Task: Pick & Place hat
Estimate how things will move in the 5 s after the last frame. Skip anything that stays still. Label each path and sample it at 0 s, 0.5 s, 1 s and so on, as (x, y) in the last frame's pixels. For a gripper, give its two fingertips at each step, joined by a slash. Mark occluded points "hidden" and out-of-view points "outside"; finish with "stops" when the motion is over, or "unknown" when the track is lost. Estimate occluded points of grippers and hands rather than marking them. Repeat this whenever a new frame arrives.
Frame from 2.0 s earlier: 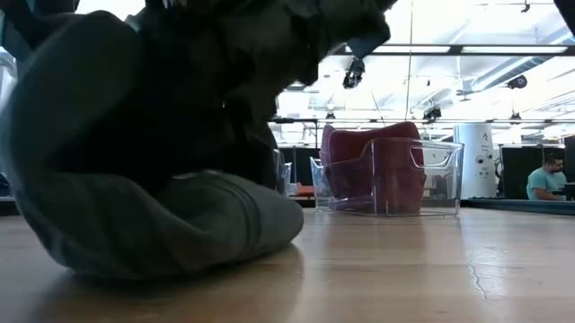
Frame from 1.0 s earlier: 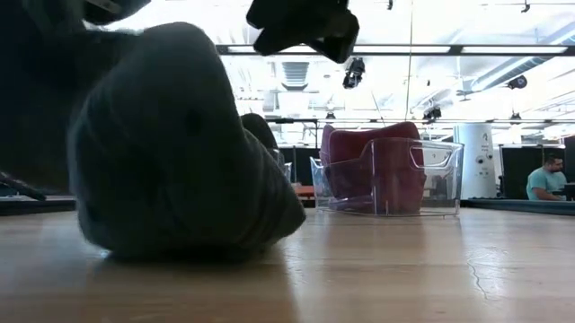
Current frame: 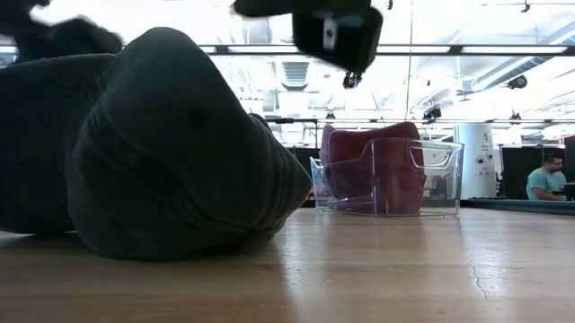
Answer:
dark green baseball cap: (126, 154) (112, 172) (99, 178) (99, 178) (99, 178) (99, 178) (160, 107) (218, 53) (245, 102) (247, 149) (232, 156)
robot's left gripper: (47, 123)/outside (117, 116)/(66, 95) (73, 102)/(56, 91) outside outside outside outside (170, 38)/(171, 37) (214, 90)/(214, 89) (235, 141)/(235, 141) (214, 119)/(215, 119)
robot's right gripper: outside/(248, 4) (235, 168)/(260, 180) (280, 125)/(299, 134) (282, 127)/(301, 136) (287, 129)/(304, 138) (288, 132)/(305, 140) (306, 127)/(319, 133) (357, 77)/(361, 82) (408, 82)/(409, 84) (404, 82)/(405, 84) (391, 84)/(392, 86)

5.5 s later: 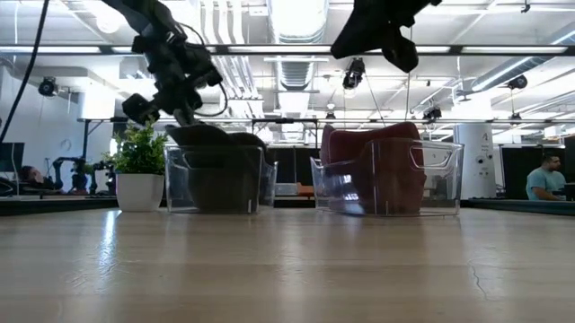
robot's left gripper: (190, 125)/(190, 125) (195, 140)/(199, 138) (195, 127)/(204, 121) (195, 128)/(204, 123) (203, 82)/(210, 76) outside outside (168, 33)/(164, 17) (172, 70)/(169, 58) (173, 81)/(171, 68) (161, 82)/(156, 73)
robot's right gripper: (332, 54)/(334, 56) (332, 55)/(333, 57) (330, 52)/(335, 61) (329, 51)/(338, 65) (350, 20)/(354, 34) outside outside outside/(450, 17) (456, 40)/(449, 56) (463, 103)/(457, 116) (467, 128)/(461, 139)

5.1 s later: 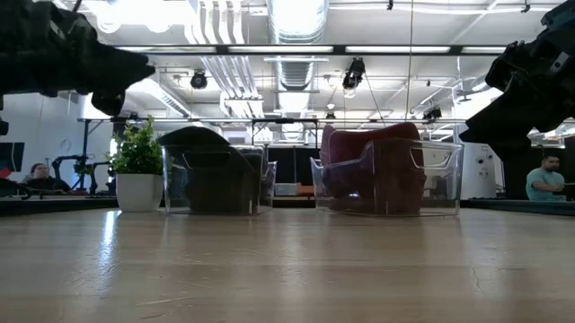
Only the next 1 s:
robot's left gripper: (157, 80)/(152, 72) (149, 100)/(145, 91) unknown

